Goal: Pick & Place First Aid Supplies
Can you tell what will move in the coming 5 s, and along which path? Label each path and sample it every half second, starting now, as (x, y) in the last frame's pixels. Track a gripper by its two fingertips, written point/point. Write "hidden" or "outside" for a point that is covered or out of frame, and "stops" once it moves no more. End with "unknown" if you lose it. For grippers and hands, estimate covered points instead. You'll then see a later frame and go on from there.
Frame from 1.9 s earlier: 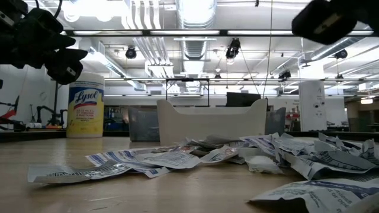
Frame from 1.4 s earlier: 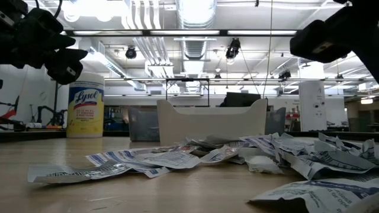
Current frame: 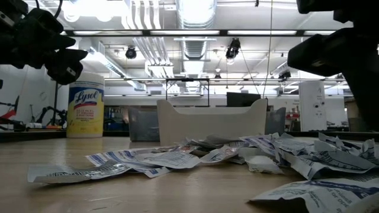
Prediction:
small white and blue packet: (362, 150) (362, 150) (365, 149) (367, 153) (368, 152) (368, 151) hidden (298, 25) (194, 15) (172, 36) (170, 73)
large white and navy gauze packet: (323, 195) (323, 195) (323, 195) (308, 189) (307, 190) (298, 193) (284, 196) stops
robot's right gripper: outside outside/(378, 142) outside outside outside outside outside (319, 24)/(319, 24) (188, 18)/(188, 18) (180, 38)/(180, 38) (176, 73)/(176, 73)

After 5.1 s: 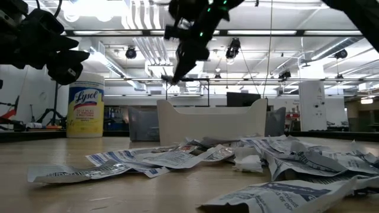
robot's left gripper: (87, 63)/(78, 54) (88, 64)/(80, 55) (91, 65)/(84, 57) (91, 65)/(84, 57) (91, 65)/(84, 56) (91, 65)/(84, 56) (90, 65)/(84, 56) (90, 67)/(83, 58) (90, 70)/(83, 61) (89, 72)/(82, 64) (89, 73)/(82, 64)
robot's right gripper: (173, 83)/(173, 83) (181, 116)/(181, 116) (184, 115)/(184, 115) (185, 112)/(184, 112) (197, 56)/(196, 58) outside outside outside outside outside outside

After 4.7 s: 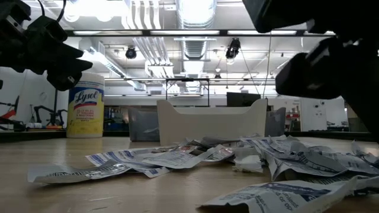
large white and navy gauze packet: (284, 196) (292, 194) (300, 194) (303, 200) stops
robot's right gripper: outside outside outside outside outside outside outside outside outside outside (168, 11)/(168, 11)

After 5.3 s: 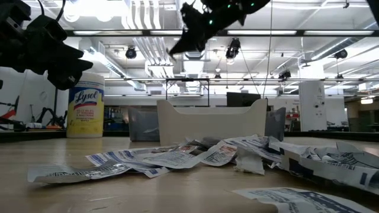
small first aid packet: (171, 55) (176, 92) hidden hidden hidden hidden hidden hidden hidden hidden hidden
robot's left gripper: (89, 72)/(83, 64) (89, 72)/(83, 64) (89, 72)/(83, 64) (89, 72)/(83, 64) (89, 72)/(83, 64) (89, 72)/(83, 64) (89, 73)/(83, 64) (90, 70)/(84, 60) (90, 70)/(84, 59) (94, 62)/(89, 52) (93, 38)/(85, 26)
robot's right gripper: (169, 54)/(169, 54) (175, 93)/(175, 93) (178, 114)/(178, 114) (179, 123)/(179, 123) (179, 123)/(180, 123) (190, 74)/(190, 77) (224, 27)/(223, 32) (261, 9)/(259, 14) (284, 11)/(282, 17) (293, 20)/(289, 26) (297, 23)/(295, 28)

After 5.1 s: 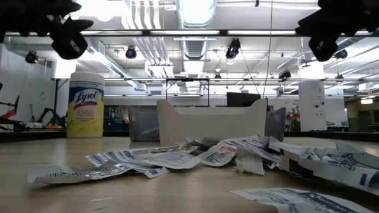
robot's left gripper: (95, 33)/(87, 20) (112, 29)/(106, 14) (136, 31)/(137, 10) (149, 85)/(154, 68) (142, 107)/(154, 93) (163, 99)/(180, 87) (159, 121)/(178, 114) (152, 143)/(171, 139) (147, 157)/(167, 156) (143, 162)/(162, 161) (143, 164)/(153, 164)
robot's right gripper: (298, 26)/(295, 31) (312, 20)/(307, 27) (320, 21)/(316, 27) (329, 16)/(322, 22) (334, 35)/(325, 42) (332, 41)/(326, 46) (333, 41)/(325, 48) (333, 42)/(326, 47) (334, 42)/(325, 48) (333, 44)/(327, 48) (334, 46)/(326, 52)

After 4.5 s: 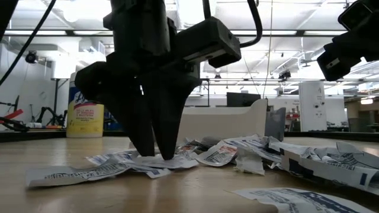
white sachet with fine print: (166, 161) (171, 160) (175, 158) (180, 160) (184, 163) (184, 163) (184, 163) (187, 163) (187, 164) (196, 158) (203, 123)
robot's left gripper: (143, 162)/(162, 161) (143, 164)/(153, 164) (150, 162)/(150, 162) (179, 130)/(180, 130) (184, 129)/(184, 129) (173, 130)/(173, 130) (161, 147)/(178, 145) (170, 159)/(187, 155) (171, 163)/(180, 161) (177, 166)/(177, 166) (194, 135)/(194, 135)

